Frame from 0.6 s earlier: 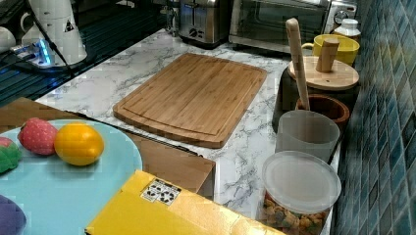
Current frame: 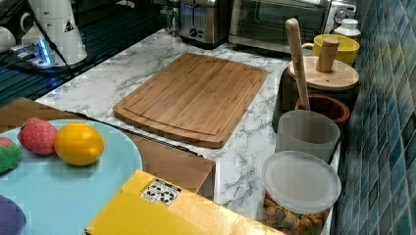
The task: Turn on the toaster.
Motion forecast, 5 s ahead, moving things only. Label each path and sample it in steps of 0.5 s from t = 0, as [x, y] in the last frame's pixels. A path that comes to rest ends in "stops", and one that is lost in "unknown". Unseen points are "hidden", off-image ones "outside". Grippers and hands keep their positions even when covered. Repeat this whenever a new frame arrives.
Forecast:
toaster lever: [191, 5] [191, 5] [191, 5] [191, 5] [191, 5] [191, 5] [191, 8] [191, 15] [191, 22] stops

